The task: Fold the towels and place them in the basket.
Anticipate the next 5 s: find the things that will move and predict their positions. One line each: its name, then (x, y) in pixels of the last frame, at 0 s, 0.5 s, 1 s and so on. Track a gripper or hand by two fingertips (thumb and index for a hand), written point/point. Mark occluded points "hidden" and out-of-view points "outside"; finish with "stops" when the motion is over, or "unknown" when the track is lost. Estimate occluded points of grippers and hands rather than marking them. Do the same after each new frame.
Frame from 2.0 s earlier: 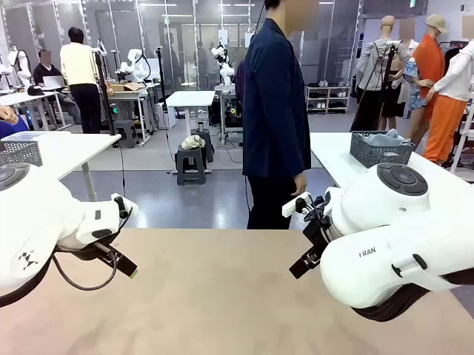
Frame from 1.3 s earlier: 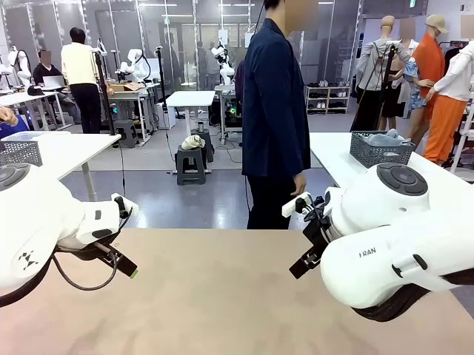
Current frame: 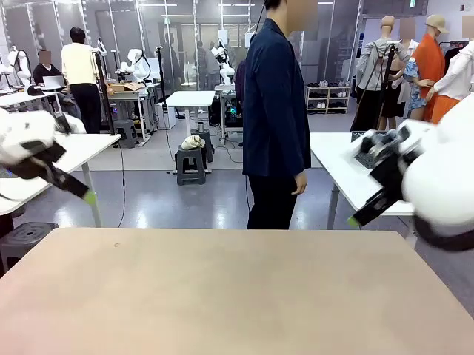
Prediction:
gray plastic basket: (382, 150) (382, 150) (382, 150) (382, 150) (382, 150) (382, 150) (377, 150) (374, 134) (373, 113) (372, 95) (373, 88)
gray towel: hidden (384, 141) (384, 141) (384, 141) (384, 141) (384, 141) (381, 141) (374, 128) (368, 111) (358, 107) (343, 140)
gray towel: hidden (388, 143) (388, 143) (388, 143) (388, 143) (388, 143) (385, 143) (378, 130) (370, 114) (362, 110) (351, 143)
hand on the left: (305, 189)/(297, 194) (306, 188)/(298, 193) (305, 184)/(297, 189) (302, 180)/(295, 185) (312, 174)/(305, 179) (368, 152)/(369, 158) (381, 146)/(384, 153) (378, 131)/(383, 137) (376, 111)/(381, 116) (374, 93)/(380, 98) (378, 86)/(383, 90)
robot's left gripper: (94, 204)/(73, 191) (47, 125)/(29, 114) (12, 83)/outside outside outside outside outside outside outside outside outside
robot's right gripper: (373, 205)/(350, 225) (434, 126)/(411, 148) outside outside outside outside outside stops

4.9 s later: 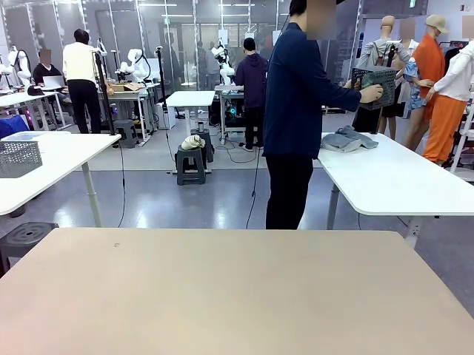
gray plastic basket: (373, 88) (372, 89) (372, 120) (373, 150) (395, 172) (431, 177) stops
green towel with loop: (376, 87) (341, 137) (341, 137) (341, 137) (341, 137) (341, 137) (341, 137) (341, 137) (344, 139) (348, 144) (352, 148)
hand on the left: (378, 86)/(383, 89) (378, 87)/(383, 91) (366, 116)/(370, 122) (353, 146)/(356, 154) (313, 176)/(312, 183) (277, 190)/(271, 196) (295, 189)/(289, 195) (309, 188)/(302, 195) (323, 174)/(318, 181) (337, 150)/(336, 158) (351, 127)/(353, 135)
hand on the right: (350, 81)/(355, 81) (348, 85)/(353, 84) (352, 109)/(359, 108) (356, 133)/(365, 133) (377, 149)/(389, 150) (408, 151)/(422, 149) (364, 153)/(375, 150) (341, 151)/(350, 148) (339, 142)/(347, 141) (342, 130)/(350, 132) (345, 118)/(353, 122)

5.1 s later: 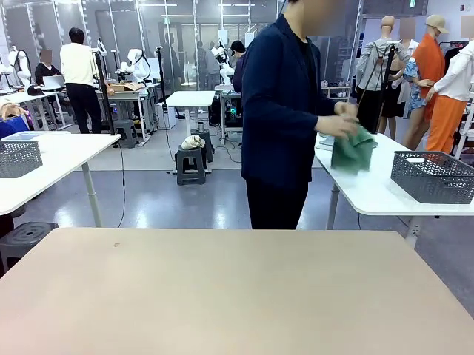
green towel with loop: (353, 149) (288, 164) (230, 177) (224, 207) (218, 238) (215, 261) (213, 280) (212, 291) stops
hand on the left: (354, 122)/(357, 131) (279, 132)/(276, 140) (199, 143)/(196, 152) (175, 148)/(170, 159) (152, 152)/(144, 166) (149, 177)/(141, 192) (159, 216)/(155, 229) (172, 229)/(171, 239) (194, 215)/(193, 222) (224, 220)/(220, 227) (264, 212)/(259, 219)
hand on the right: (345, 116)/(354, 121) (300, 142)/(299, 149) (261, 148)/(264, 155) (274, 149)/(277, 158) (286, 151)/(290, 162) (285, 177)/(289, 188) (274, 218)/(278, 230) (272, 233)/(278, 242) (279, 209)/(288, 216) (284, 191)/(290, 197) (296, 176)/(301, 180)
robot's right gripper: outside outside outside outside outside outside outside outside outside outside (457, 7)/(465, 29)

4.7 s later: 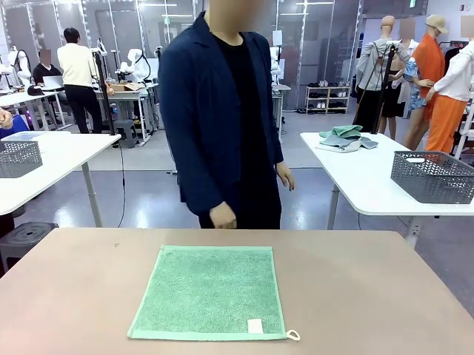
gray towel: (341, 143) (341, 143) (341, 143) (341, 143) (341, 143) (341, 142) (340, 135) hidden (340, 116) (342, 136) (341, 147)
hand on the left: (236, 223)/(231, 229) (283, 206)/(277, 212) (319, 201)/(313, 208) (331, 209)/(323, 216) (330, 209)/(322, 214) outside outside outside (346, 114)/(345, 123) (352, 120)/(351, 130) (356, 129)/(354, 138)
hand on the right: (285, 184)/(291, 189) (303, 170)/(308, 174) (313, 162)/(318, 165) outside outside (328, 139)/(335, 138) outside outside (340, 93)/(347, 90) (342, 104)/(349, 103) (340, 114)/(346, 115)
robot's left gripper: outside (39, 78)/(59, 59) (67, 191)/(97, 163) (46, 227)/(82, 195) (47, 226)/(82, 195) (52, 230)/(85, 198) (76, 260)/(101, 226) (102, 295)/(119, 260) (120, 318)/(132, 284) (121, 325)/(133, 290) (124, 334)/(136, 299)
robot's right gripper: outside (363, 49)/(370, 72) (280, 135)/(290, 160) (283, 175)/(298, 202) (283, 176)/(297, 203) (280, 181)/(292, 208) (276, 215)/(282, 246) (278, 247)/(279, 278) (274, 275)/(272, 305) (277, 302)/(281, 337) (279, 307)/(283, 345)

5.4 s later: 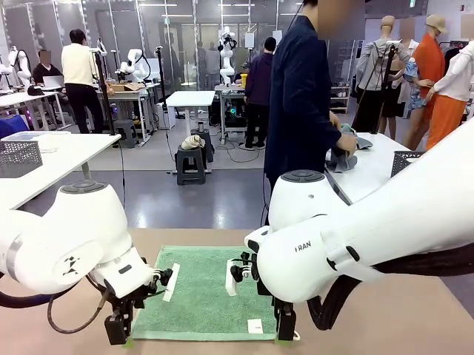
gray towel: (341, 156) (352, 153) (396, 126) (364, 162) (355, 163) (354, 162) (355, 161) (356, 162) (357, 162) (358, 161) (357, 156)
hand on the left: (355, 144)/(351, 155) (374, 139)/(369, 148) (406, 100)/(405, 109) (355, 162)/(352, 171) (342, 167)/(337, 175) (353, 160)/(349, 169) (372, 154)/(370, 163) (384, 157)/(384, 165) (360, 165)/(356, 174) (328, 172)/(321, 179) outside
hand on the right: (335, 125)/(339, 129) outside (370, 96)/(376, 92) outside outside outside outside outside outside (340, 147)/(347, 151) (343, 138)/(351, 142)
robot's left gripper: (130, 347)/(142, 310) (132, 349)/(145, 312) (131, 350)/(145, 313) (130, 351)/(144, 315) outside/(142, 320) outside/(140, 323) outside/(140, 328) (138, 341)/(141, 333) (139, 335)/(140, 334) stops
robot's right gripper: (276, 309)/(278, 345) (275, 319)/outside (274, 321)/outside (273, 320)/outside (276, 321)/outside (274, 325)/outside (273, 330)/outside (273, 337)/(274, 345) stops

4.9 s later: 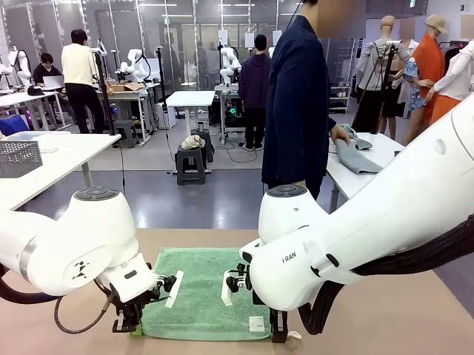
green towel with loop: (212, 294) (212, 294) (212, 294) (212, 293) (212, 289) (212, 278) (212, 274) (213, 270) stops
gray towel: (357, 157) (359, 151) (361, 160) (361, 164) (361, 164) (362, 164) hidden hidden hidden hidden (378, 192)
hand on the left: outside (318, 192)/(315, 198) outside outside (325, 181)/(321, 187) (362, 164)/(356, 173) outside outside outside outside (387, 189)/(384, 200)
hand on the right: (340, 140)/(348, 144) (354, 131)/(364, 134) (366, 152)/(377, 152) (365, 163)/(377, 163) (357, 157)/(368, 158) (349, 145)/(356, 147) outside outside outside outside outside
robot's left gripper: (140, 335)/(140, 334) (140, 333)/(140, 332) (139, 333)/(140, 332) (139, 333)/(140, 331) (140, 324)/(140, 322) (137, 300)/(138, 299) (151, 267)/(152, 266) (166, 249)/(166, 249) (168, 249)/(169, 248) (163, 252)/(163, 251) (161, 256)/(161, 247)
robot's right gripper: (274, 338)/(275, 342) (275, 337)/(275, 342) (274, 331)/(275, 343) (275, 335)/(275, 339) (276, 329)/(276, 330) (277, 300)/(277, 300) (271, 265)/(271, 266) (264, 249)/(264, 250) (267, 246)/(267, 246) (269, 248)/(269, 248) (266, 238)/(267, 247)

